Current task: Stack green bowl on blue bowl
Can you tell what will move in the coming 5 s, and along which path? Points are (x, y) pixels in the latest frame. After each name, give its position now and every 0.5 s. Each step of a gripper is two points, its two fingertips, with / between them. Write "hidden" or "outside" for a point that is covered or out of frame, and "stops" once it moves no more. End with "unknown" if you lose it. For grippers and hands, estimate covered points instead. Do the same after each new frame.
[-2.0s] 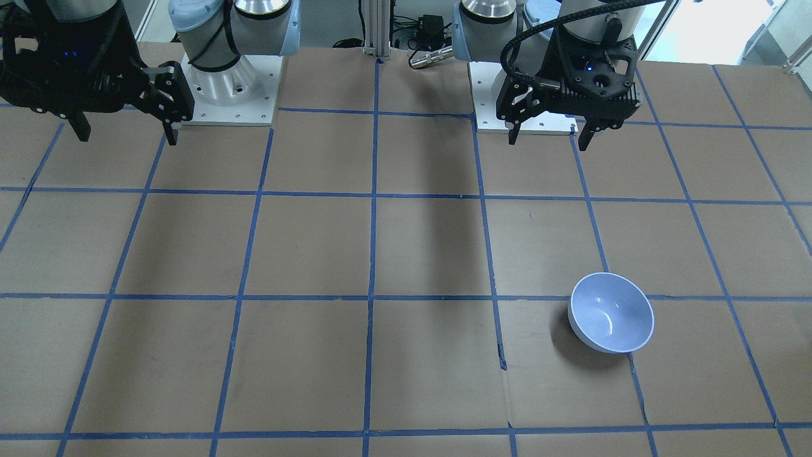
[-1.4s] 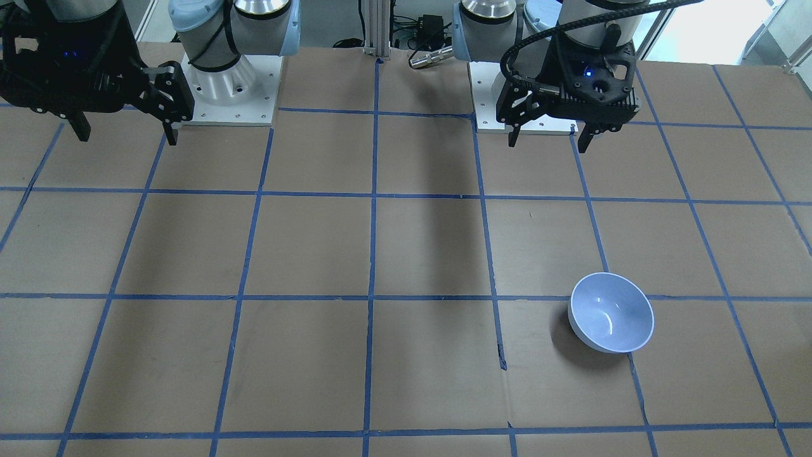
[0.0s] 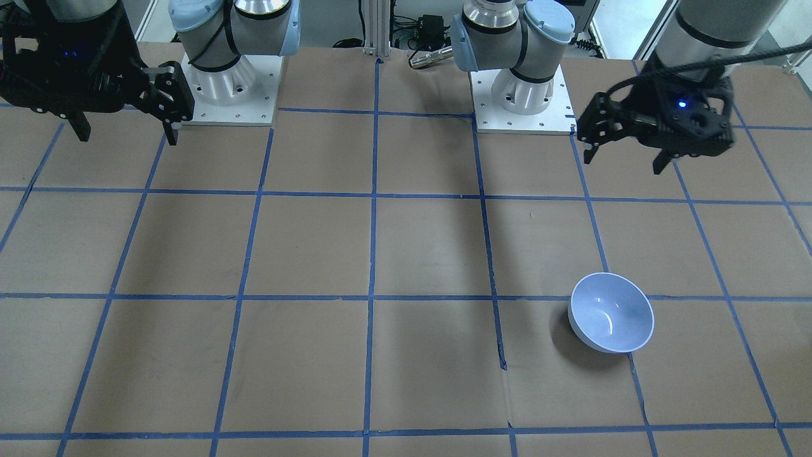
robot's left gripper: (649, 169)/(587, 160) (740, 186)/(680, 167) (808, 228)/(755, 201) outside/(803, 237) outside outside outside outside outside outside outside

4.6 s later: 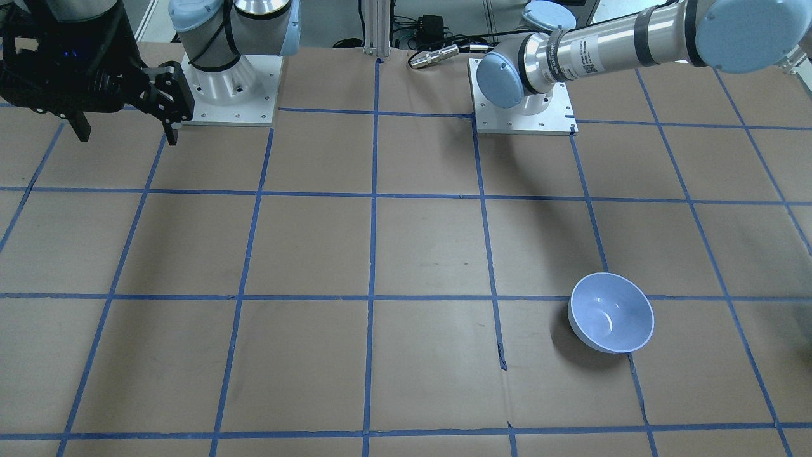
green bowl: hidden hidden hidden hidden hidden hidden (646, 300) (631, 296) (617, 309) stops
robot's left gripper: outside outside outside outside outside (682, 281)/(682, 279) (623, 266)/(622, 264) (616, 266)/(615, 264) (621, 275)/(611, 252) (620, 257)/(594, 219) (597, 209)/(552, 171)

